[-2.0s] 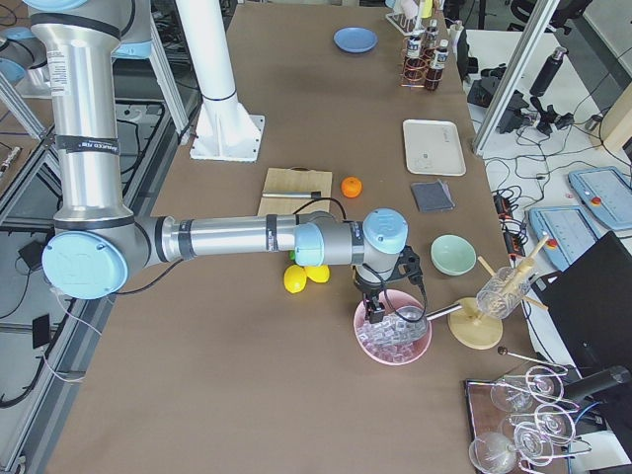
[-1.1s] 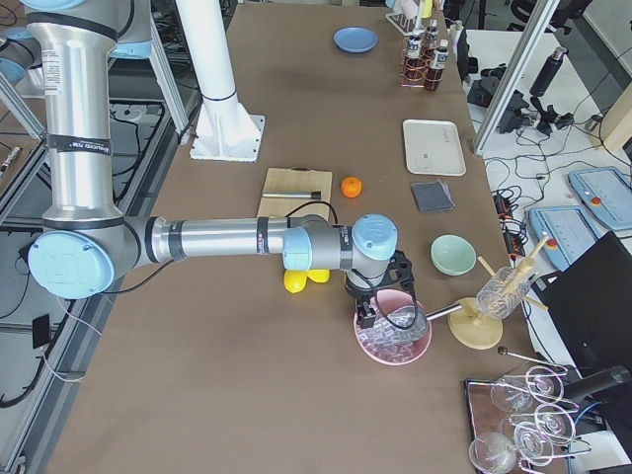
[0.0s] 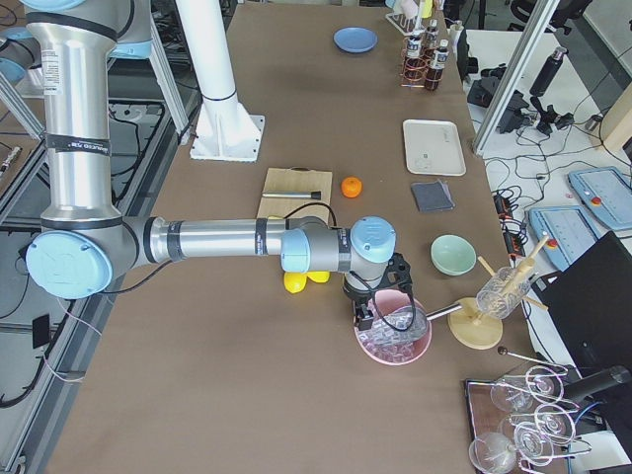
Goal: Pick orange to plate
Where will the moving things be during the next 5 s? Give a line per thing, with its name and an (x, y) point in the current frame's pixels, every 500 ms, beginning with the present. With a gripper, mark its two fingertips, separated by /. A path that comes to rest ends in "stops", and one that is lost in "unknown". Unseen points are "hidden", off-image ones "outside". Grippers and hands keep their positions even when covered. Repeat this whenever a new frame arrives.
blue plate: (355, 39) (355, 39) (355, 39) (355, 39) (355, 39) (355, 39) (358, 41) (362, 44) (352, 67) (336, 97) (318, 126)
right gripper: (365, 330)/(364, 322) (363, 327)/(362, 320) (361, 325)/(360, 317) (361, 322)/(360, 314) (362, 319)/(361, 311) (363, 315)/(362, 307) (366, 307)/(365, 300) (369, 298)/(368, 291) (370, 265)/(369, 258) (370, 223)/(369, 216) (368, 186)/(368, 180)
left gripper: outside outside outside (355, 20)/(355, 17) (354, 26)/(354, 22) (354, 32)/(354, 28) (357, 33)/(357, 29) (362, 32)/(362, 29) (352, 53)/(352, 50) (336, 83)/(336, 80) (317, 110)/(317, 108)

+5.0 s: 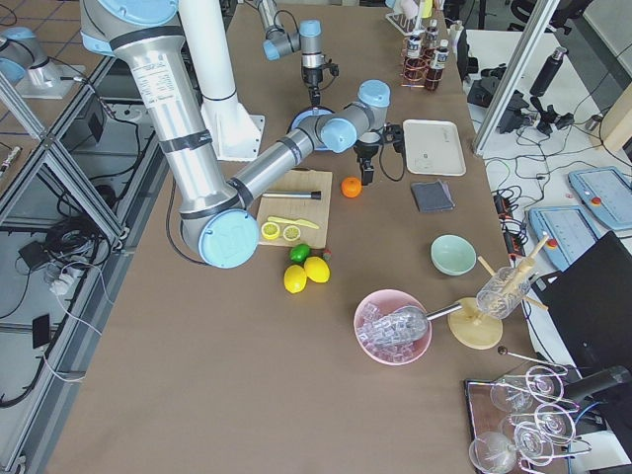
blue plate: (316, 127) (313, 131) (310, 134) stops
orange: (352, 187) (352, 187) (352, 187) (351, 184) (349, 172) (347, 159) (343, 148) (330, 143) (317, 139) (304, 135) (304, 135)
right gripper: (367, 185)/(367, 179) (365, 186)/(364, 180) (362, 188)/(361, 182) (358, 187)/(357, 180) (353, 175)/(353, 168) (348, 163)/(348, 156) (342, 153)/(342, 145) (328, 149)/(329, 141) (315, 145)/(316, 137) (303, 141)/(304, 133) (326, 153)/(327, 148)
left gripper: (315, 112)/(315, 109) (313, 115)/(313, 112) (310, 119)/(310, 115) (309, 120)/(309, 116) (315, 111)/(315, 107) (321, 102)/(321, 98) (327, 93)/(327, 89) (332, 87)/(332, 83) (337, 81)/(337, 77) (342, 75)/(342, 71) (351, 63)/(351, 59)

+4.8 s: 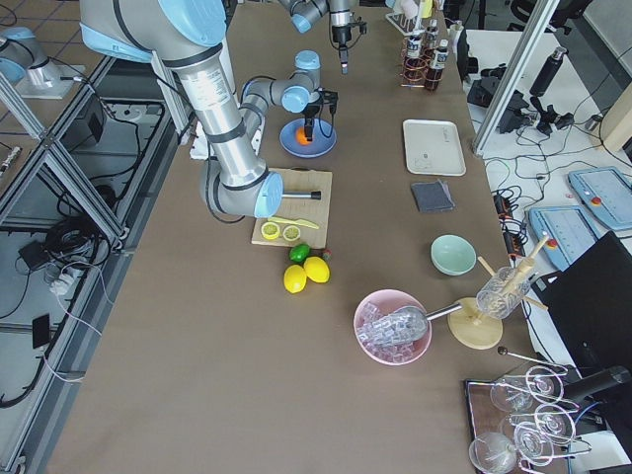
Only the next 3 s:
right gripper: (308, 140)/(309, 134) (345, 167)/(345, 161) (363, 223)/(362, 216) (368, 298)/(367, 290) (373, 366)/(372, 357) (376, 364)/(375, 355) (378, 362)/(377, 354)
left gripper: (345, 74)/(345, 70) (358, 51)/(358, 48) outside outside outside outside outside

